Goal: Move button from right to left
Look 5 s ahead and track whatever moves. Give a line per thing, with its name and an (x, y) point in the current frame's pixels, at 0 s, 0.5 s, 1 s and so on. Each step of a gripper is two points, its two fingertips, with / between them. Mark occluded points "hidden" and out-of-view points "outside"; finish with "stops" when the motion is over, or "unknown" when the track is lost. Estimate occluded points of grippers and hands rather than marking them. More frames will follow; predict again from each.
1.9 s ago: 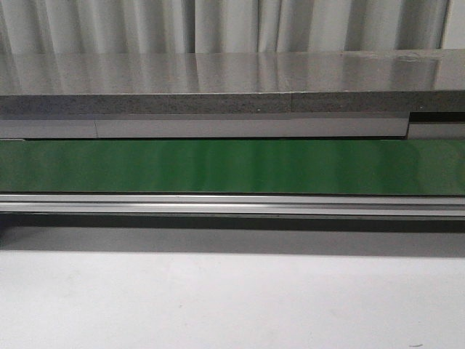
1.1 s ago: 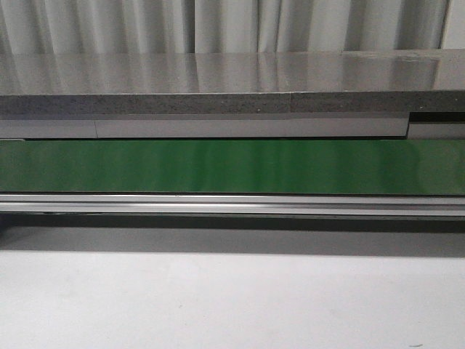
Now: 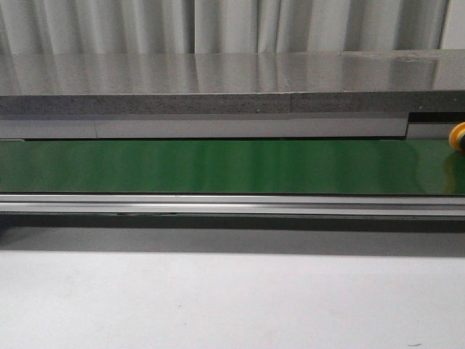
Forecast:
yellow-capped black push button: (464, 141) (447, 148) (421, 149) (390, 149) (358, 149) (327, 149) (296, 149) (266, 149) (236, 149) (207, 149) (177, 149)

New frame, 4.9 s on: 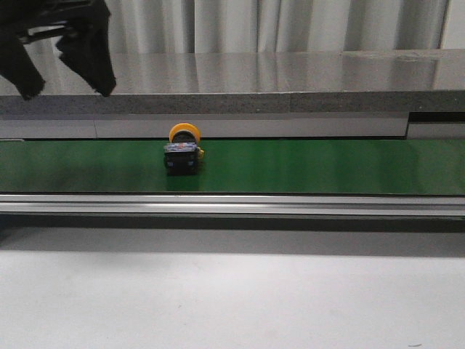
yellow-capped black push button: (184, 149) (151, 149) (121, 150) (89, 151) (38, 115) hidden hidden hidden hidden hidden hidden
black robot gripper: (30, 97)/(106, 95) (73, 119)/(150, 112) (67, 142)/(143, 141) (64, 161)/(108, 162) (22, 128)/(55, 127) outside outside outside outside outside outside

